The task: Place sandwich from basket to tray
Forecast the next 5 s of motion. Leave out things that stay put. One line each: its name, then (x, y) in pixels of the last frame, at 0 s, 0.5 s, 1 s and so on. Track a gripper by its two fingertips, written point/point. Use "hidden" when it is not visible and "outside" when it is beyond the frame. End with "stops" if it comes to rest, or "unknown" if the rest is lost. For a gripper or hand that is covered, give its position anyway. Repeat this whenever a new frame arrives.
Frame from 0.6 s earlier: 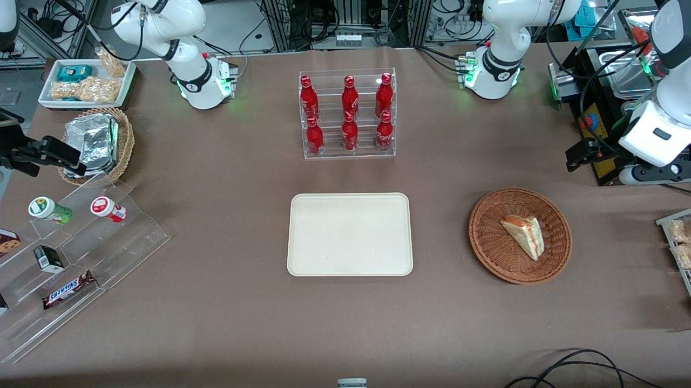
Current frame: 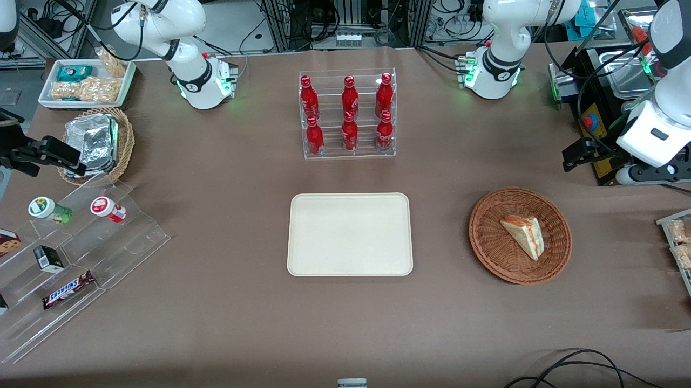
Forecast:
triangular sandwich: (524, 235) (524, 235) (524, 235) (524, 235) (525, 234) (517, 235) (453, 247) (390, 244) (354, 241) (344, 239) (344, 239)
gripper: (566, 168)/(609, 165) (556, 171)/(597, 169) (527, 212)/(560, 209) (519, 227)/(543, 210) (519, 231)/(529, 219) (525, 225)/(528, 222) (448, 228)/(452, 228) (380, 226)/(384, 225) (347, 224)/(351, 223) (337, 224)/(353, 221) (370, 205)/(405, 196)

